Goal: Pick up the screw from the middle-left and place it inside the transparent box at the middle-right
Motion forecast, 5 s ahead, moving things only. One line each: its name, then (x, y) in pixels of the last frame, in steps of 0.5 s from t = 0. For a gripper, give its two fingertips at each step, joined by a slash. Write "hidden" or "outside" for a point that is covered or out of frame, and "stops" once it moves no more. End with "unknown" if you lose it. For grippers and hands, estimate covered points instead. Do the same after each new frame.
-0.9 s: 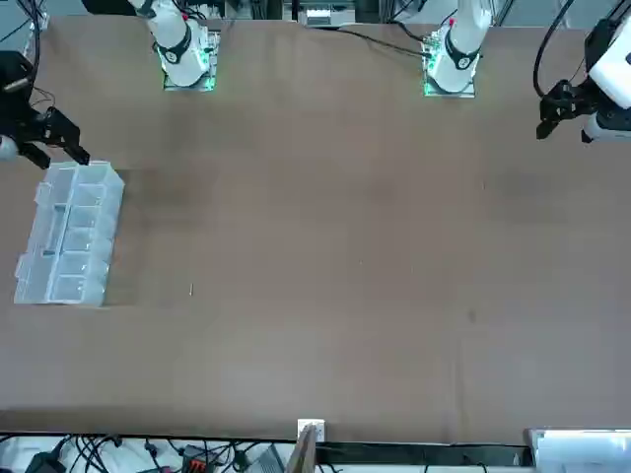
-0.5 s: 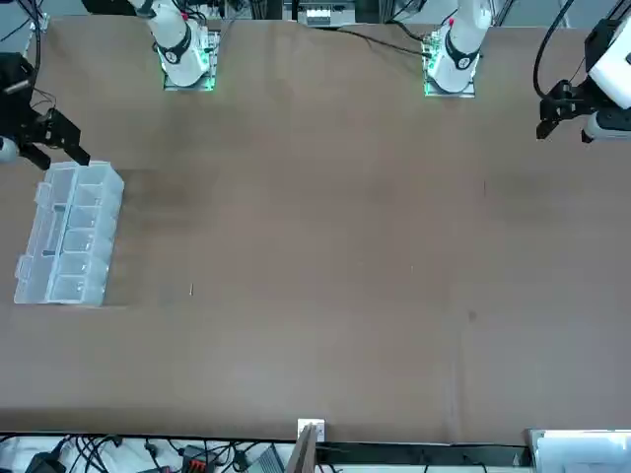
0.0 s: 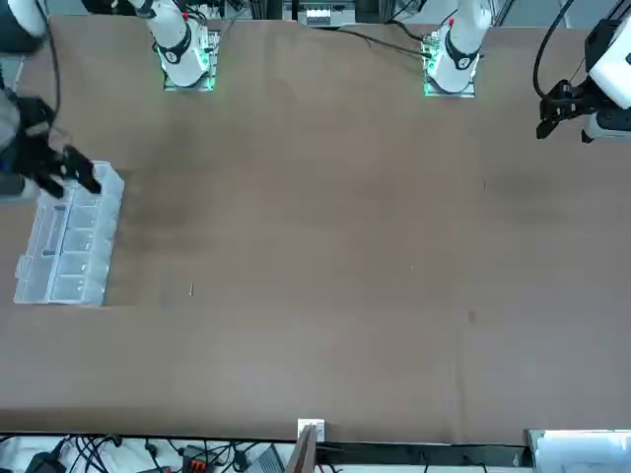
left gripper: (98, 191)/(60, 196) (145, 257)/(112, 261) (169, 278)/(140, 282) (185, 293)/(160, 296) (190, 294)/(168, 297) (197, 292)/(175, 295) (204, 292)/(183, 295) stops

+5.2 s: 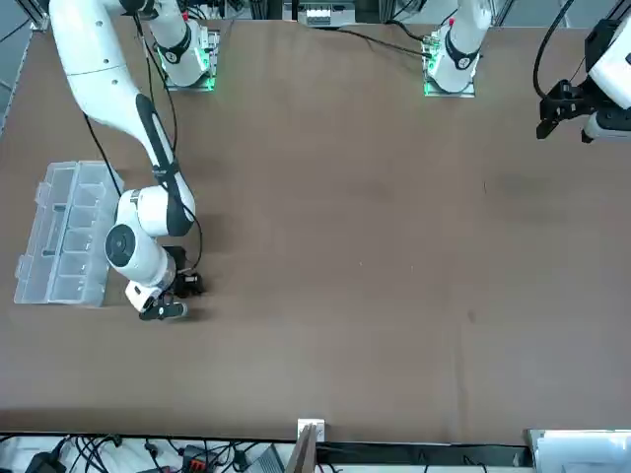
left gripper: (201, 293)/(186, 296) (197, 294)/(189, 295) (197, 294)/(191, 295) (196, 294)/(191, 295) (179, 291)/(173, 292) (128, 275)/(122, 277) (77, 259)/(72, 262) (71, 246)/(66, 250) (77, 240)/(71, 245) (77, 239)/(61, 248) (71, 242)/(42, 256)

